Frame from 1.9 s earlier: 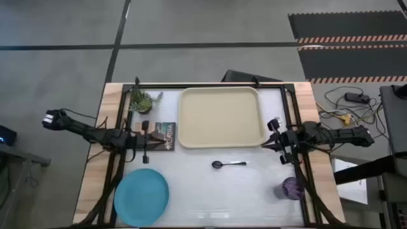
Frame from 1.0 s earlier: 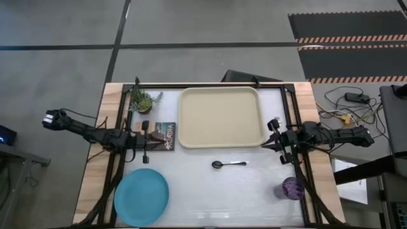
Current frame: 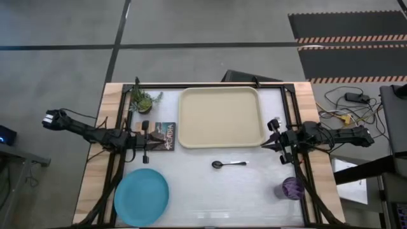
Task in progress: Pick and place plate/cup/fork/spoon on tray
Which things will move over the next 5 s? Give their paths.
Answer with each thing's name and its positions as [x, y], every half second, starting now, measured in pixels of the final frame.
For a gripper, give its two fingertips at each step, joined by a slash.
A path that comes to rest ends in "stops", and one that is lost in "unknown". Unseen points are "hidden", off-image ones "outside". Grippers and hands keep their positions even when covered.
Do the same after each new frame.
robot's left gripper: [166, 143]/[166, 143] [166, 143]/[166, 143] [166, 143]/[166, 143] [159, 132]/[159, 132] [171, 134]/[171, 134] [171, 178]/[171, 178] [174, 200]/[174, 200] [168, 201]/[168, 201] [166, 200]/[169, 200] [165, 195]/[171, 196] [168, 194]/[169, 195]
robot's right gripper: [261, 147]/[261, 147] [261, 147]/[261, 147] [261, 144]/[261, 144] [263, 142]/[263, 141] [268, 122]/[268, 122] [270, 121]/[270, 121] [269, 122]/[269, 121] [268, 122]/[268, 122] stops

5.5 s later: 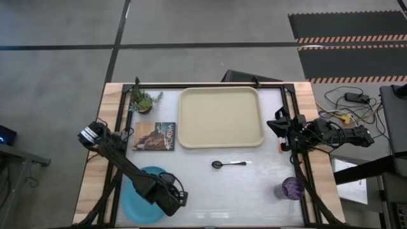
blue plate: [146, 195] [171, 183] [197, 158] [208, 126] [202, 112] stops
robot's left gripper: [172, 199]/[173, 199] [183, 199]/[183, 199] [200, 181]/[200, 181] [208, 141]/[208, 141] [203, 128]/[203, 128] [208, 128]/[208, 128] [207, 129]/[207, 130] [206, 127]/[207, 130] [202, 118]/[202, 118] [199, 121]/[199, 121] [212, 116]/[212, 116]

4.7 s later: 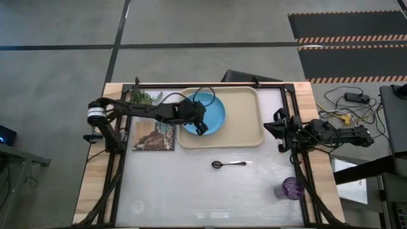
purple cup: [290, 189] [290, 189] [290, 189] [290, 189] [290, 189] [290, 189] [290, 189] [289, 189] [275, 184] [243, 157] [237, 126]
robot's left gripper: [201, 116]/[202, 116] [213, 122]/[213, 122] [201, 124]/[201, 124] [190, 121]/[190, 121] [190, 120]/[190, 120] [190, 120]/[190, 120] [190, 120]/[190, 121] [190, 120]/[190, 121] [190, 120]/[190, 121] [185, 117]/[185, 117] [177, 116]/[177, 116]
robot's right gripper: [263, 126]/[263, 126] [268, 126]/[267, 126] [256, 143]/[256, 142] [270, 183]/[270, 183] [294, 194]/[294, 194] [290, 197]/[294, 194] [286, 199]/[291, 195] [286, 196]/[286, 196] [280, 195]/[280, 195] [247, 161]/[247, 161] [238, 107]/[238, 107]

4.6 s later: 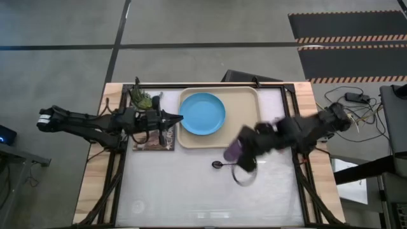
purple cup: [237, 148] [237, 121] [238, 94] stops
robot's right gripper: [242, 149]/[242, 149] [238, 102]/[238, 102] [234, 95]/[234, 95] [233, 91]/[233, 91] [232, 92]/[234, 89] [228, 96]/[230, 93] [220, 146]/[220, 142] [226, 163]/[227, 157] [223, 169]/[223, 163] [223, 167]/[223, 165] [220, 164]/[220, 164]

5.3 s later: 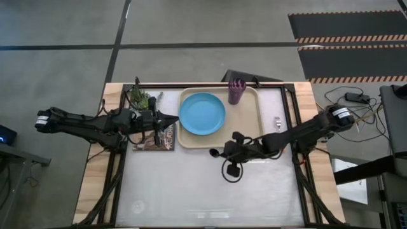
black spoon: [226, 156] [245, 139] [246, 126] [246, 122] [245, 121] [247, 120] stops
robot's right gripper: [221, 156]/[221, 156] [240, 136]/[240, 136] [244, 120]/[244, 119] [243, 117]/[243, 117] [242, 116]/[242, 116] [244, 117]/[245, 116] [240, 118]/[243, 117] [239, 118]/[239, 118] [243, 118]/[243, 118] [245, 117]/[245, 117] [241, 120]/[241, 120]

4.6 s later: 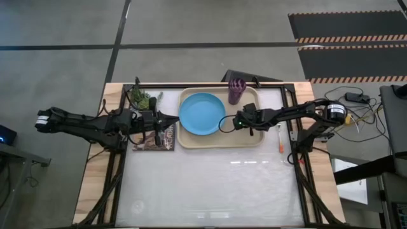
fork with orange handle: [279, 134] [279, 134] [279, 134] [279, 134] [279, 134] [279, 134] [279, 128] [252, 131] [237, 140] [227, 149] [217, 158]
robot's left gripper: [179, 118]/[179, 118] [179, 118]/[179, 118] [179, 118]/[179, 118] [179, 118]/[179, 118] [179, 118]/[179, 118] [179, 118]/[179, 118] [179, 118]/[179, 118] [179, 118]/[179, 118] [185, 119]/[185, 119] [196, 135]/[196, 137] [203, 141]/[201, 150]
robot's right gripper: [245, 117]/[245, 117] [241, 121]/[241, 121] [273, 126]/[273, 126] [276, 128]/[276, 128] [273, 130]/[278, 129] [274, 131]/[276, 130] [274, 124]/[275, 124] [248, 121]/[248, 121] [223, 147]/[223, 147] [218, 156]/[218, 156] [216, 154]/[216, 154]

